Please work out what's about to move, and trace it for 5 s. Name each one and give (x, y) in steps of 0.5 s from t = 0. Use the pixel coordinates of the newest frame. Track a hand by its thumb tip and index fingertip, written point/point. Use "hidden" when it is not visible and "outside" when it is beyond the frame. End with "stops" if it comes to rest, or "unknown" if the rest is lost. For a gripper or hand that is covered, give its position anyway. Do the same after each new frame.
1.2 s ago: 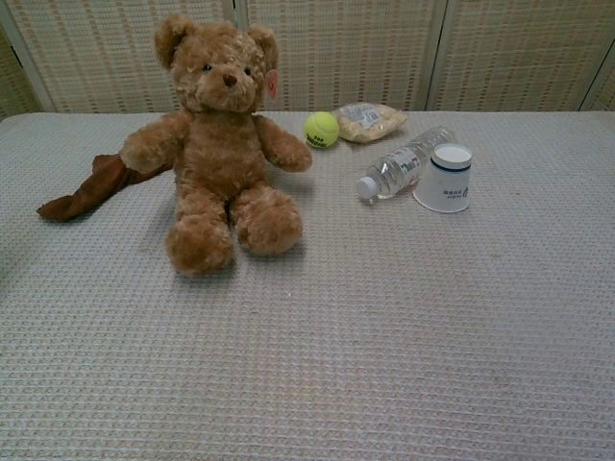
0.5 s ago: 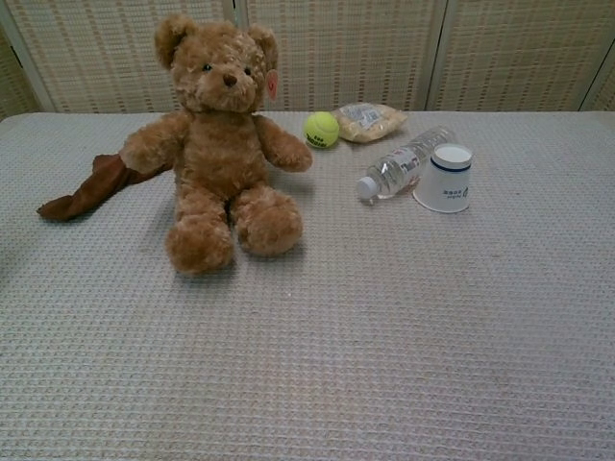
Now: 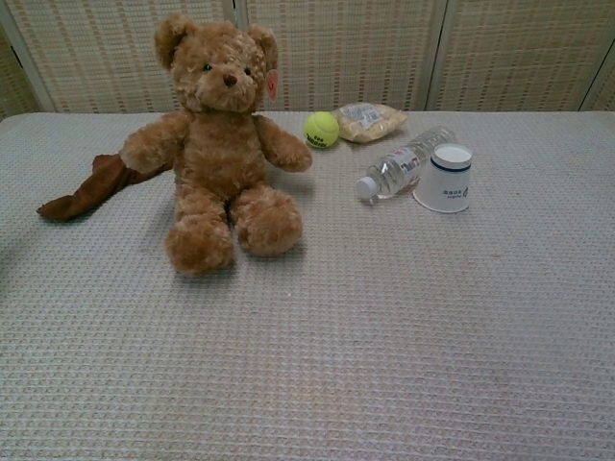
five-fingered robot hand: outside (58, 206)/(48, 137) (92, 187)/(80, 132) (113, 175)/(103, 132) (123, 177)/(113, 137) (135, 177)/(121, 139) (145, 172)/(132, 140) (147, 172)/(133, 143) (146, 169)/(133, 144) (146, 159)/(134, 134) (146, 164)/(134, 141)

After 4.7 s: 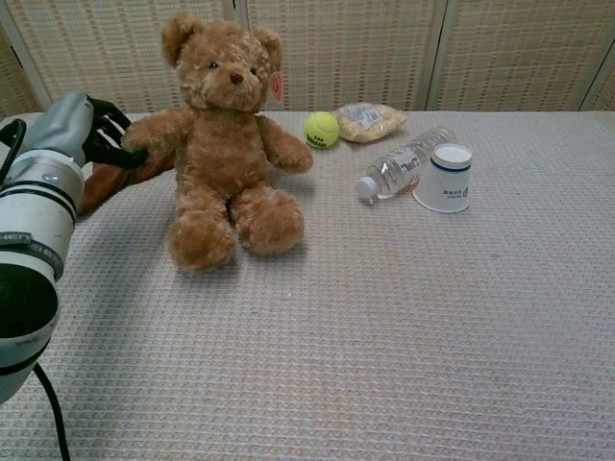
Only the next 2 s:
five-fingered robot hand: (146, 153)/(134, 129) (146, 175)/(134, 151) (146, 165)/(134, 140) (133, 170)/(122, 98) (0, 197)/(27, 140)

